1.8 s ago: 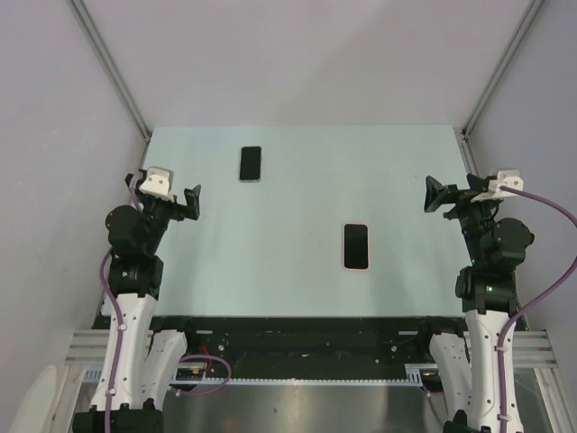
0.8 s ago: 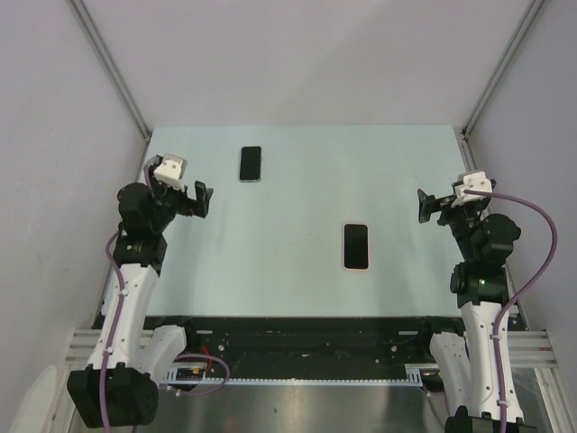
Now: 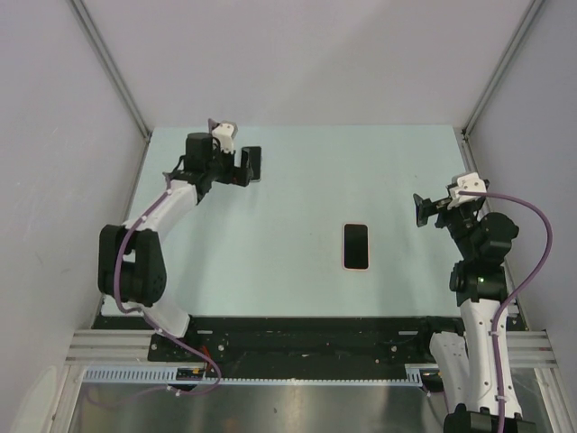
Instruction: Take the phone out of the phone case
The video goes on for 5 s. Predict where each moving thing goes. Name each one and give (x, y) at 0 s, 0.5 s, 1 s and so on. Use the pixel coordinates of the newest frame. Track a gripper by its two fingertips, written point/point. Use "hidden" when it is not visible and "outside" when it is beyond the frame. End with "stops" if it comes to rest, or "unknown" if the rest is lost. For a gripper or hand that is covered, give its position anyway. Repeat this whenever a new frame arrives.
black phone in clear case: (251, 163) (251, 163) (251, 163) (251, 163) (251, 163) (251, 163) (251, 163) (251, 163) (250, 166) (251, 176) (258, 196)
robot's left gripper: (225, 167)/(252, 173) (236, 168)/(263, 169) (238, 175)/(264, 176) (239, 171)/(265, 173) (240, 174)/(265, 175) (238, 174)/(263, 171) (239, 175)/(264, 172) (240, 175)/(264, 173) (241, 175)/(262, 173) (241, 187)/(262, 186) (249, 208)/(270, 209)

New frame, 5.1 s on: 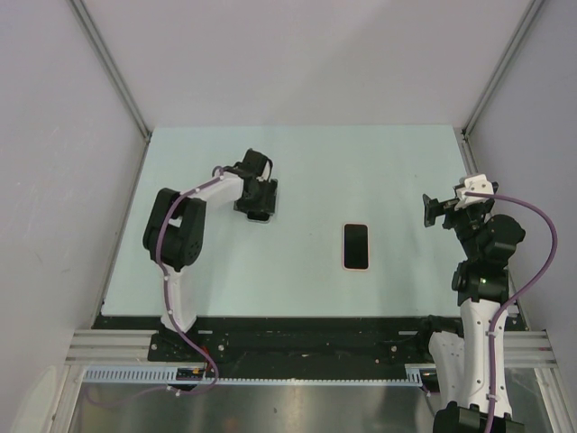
black phone in clear case: (260, 201) (266, 202) (276, 201) (278, 200) (278, 200) (278, 200) (278, 200) (288, 203) (295, 205) stops
robot's left gripper: (250, 212)/(272, 214) (251, 216)/(277, 220) (272, 223)/(297, 230) (290, 217)/(314, 224) (283, 197)/(306, 204) (248, 187)/(272, 190) (254, 195)/(277, 198) (268, 204)/(289, 208) (269, 193)/(289, 206) (276, 186)/(282, 213) (280, 190)/(283, 216)
robot's right gripper: (425, 194)/(462, 183) (426, 194)/(463, 184) (426, 194)/(463, 184) (427, 194)/(464, 184) (425, 195)/(462, 184) (423, 196)/(460, 183) (424, 196)/(461, 184) (422, 199)/(458, 187) (421, 200)/(457, 188) (416, 205)/(450, 190) (410, 209)/(442, 192)

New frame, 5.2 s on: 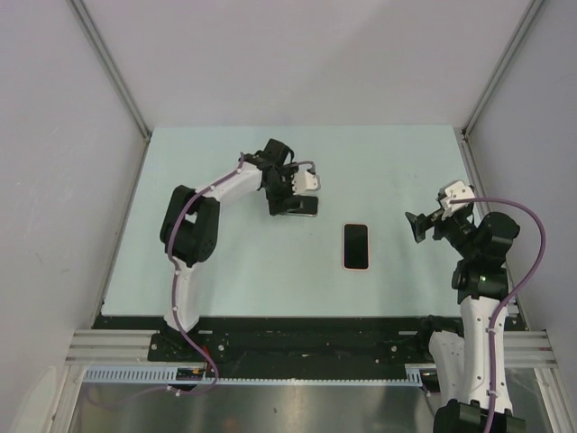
black phone in clear case: (295, 205) (295, 205) (295, 205) (295, 205) (295, 205) (295, 205) (295, 204) (295, 204) (295, 204) (295, 220) (301, 231)
robot's left gripper: (282, 187)/(285, 213) (286, 187)/(288, 212) (288, 194)/(288, 219) (291, 193)/(291, 217) (296, 194)/(293, 218) (296, 196)/(291, 220) (295, 199)/(289, 221) (303, 170)/(304, 196) (296, 160)/(300, 186) (291, 178)/(292, 204) (302, 195)/(302, 221)

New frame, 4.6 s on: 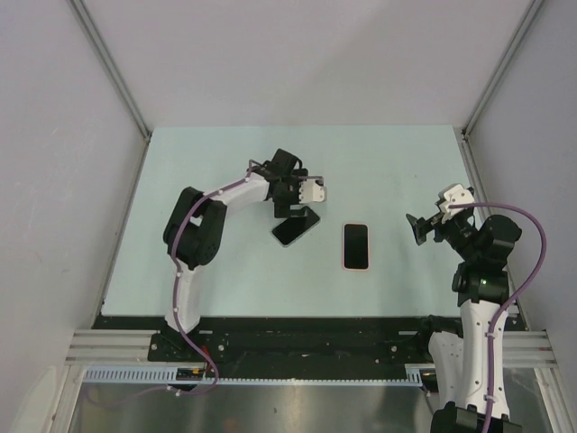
black phone in clear case: (296, 226) (303, 233) (307, 236) (308, 236) (308, 237) (309, 238) (307, 244) (306, 242) (310, 233) (322, 239) (327, 242)
robot's left gripper: (291, 187)/(291, 214) (302, 187)/(307, 214) (302, 218)/(310, 242) (301, 228)/(314, 249) (301, 228)/(315, 250) (303, 231)/(314, 249) (302, 234)/(312, 253) (302, 228)/(311, 249) (305, 220)/(313, 243) (318, 225)/(322, 250) (320, 225)/(323, 250)
robot's right gripper: (408, 214)/(438, 194) (409, 213)/(440, 194) (409, 213)/(439, 194) (409, 213)/(440, 194) (409, 213)/(440, 194) (409, 213)/(440, 194) (400, 214)/(428, 195) (375, 215)/(395, 202) (361, 207)/(372, 199) (346, 220)/(353, 213) (339, 238)/(344, 230)

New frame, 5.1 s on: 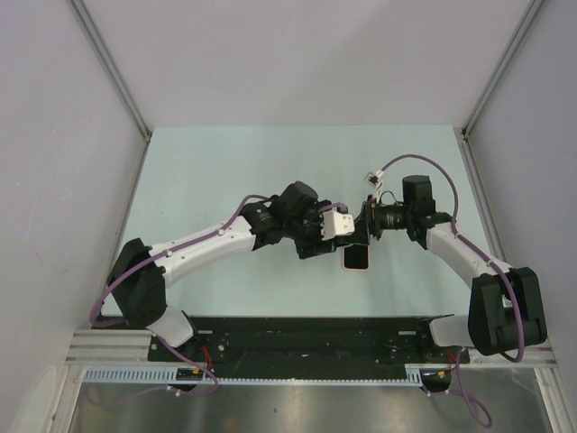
black phone in clear case: (328, 243) (331, 244) (332, 241) (338, 231) (352, 203) (362, 199) (363, 198) (354, 193) (344, 189) stops
robot's left gripper: (321, 225)/(324, 251) (325, 226)/(328, 253) (329, 230)/(329, 231) (316, 199)/(324, 227) (292, 164)/(311, 194) (296, 178)/(306, 212) (305, 179)/(312, 206) (322, 182)/(324, 200) (336, 188)/(337, 198) stops
robot's right gripper: (338, 239)/(343, 232) (335, 240)/(338, 237) (335, 243)/(336, 242) (344, 231)/(344, 230) (366, 201)/(367, 199) (372, 201)/(372, 199) (375, 200)/(375, 198) (362, 199)/(362, 197) (354, 192)/(354, 191) (357, 191)/(357, 189) (357, 188)/(357, 187)

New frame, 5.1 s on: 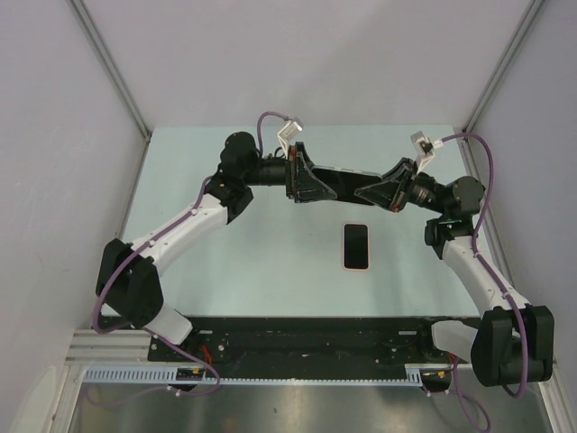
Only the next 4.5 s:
black phone in clear case: (345, 186) (345, 188) (344, 190) (327, 183) (320, 176) (314, 181) (321, 193) (323, 197) stops
robot's left gripper: (336, 187)/(337, 195) (337, 191)/(337, 193) (339, 196)/(340, 197) (320, 186)/(321, 188) (313, 173)/(314, 174) (310, 188)/(311, 189) (312, 197)/(313, 198) (317, 201)/(317, 201) (317, 201)/(317, 201) (320, 204)/(320, 205)
robot's right gripper: (356, 188)/(356, 187) (354, 190)/(354, 189) (359, 190)/(360, 184) (370, 184)/(373, 172) (382, 169)/(387, 158) (382, 159)/(387, 154) (366, 164)/(367, 164) (351, 173)/(352, 169) (347, 178)/(349, 174) (346, 178)/(346, 178)

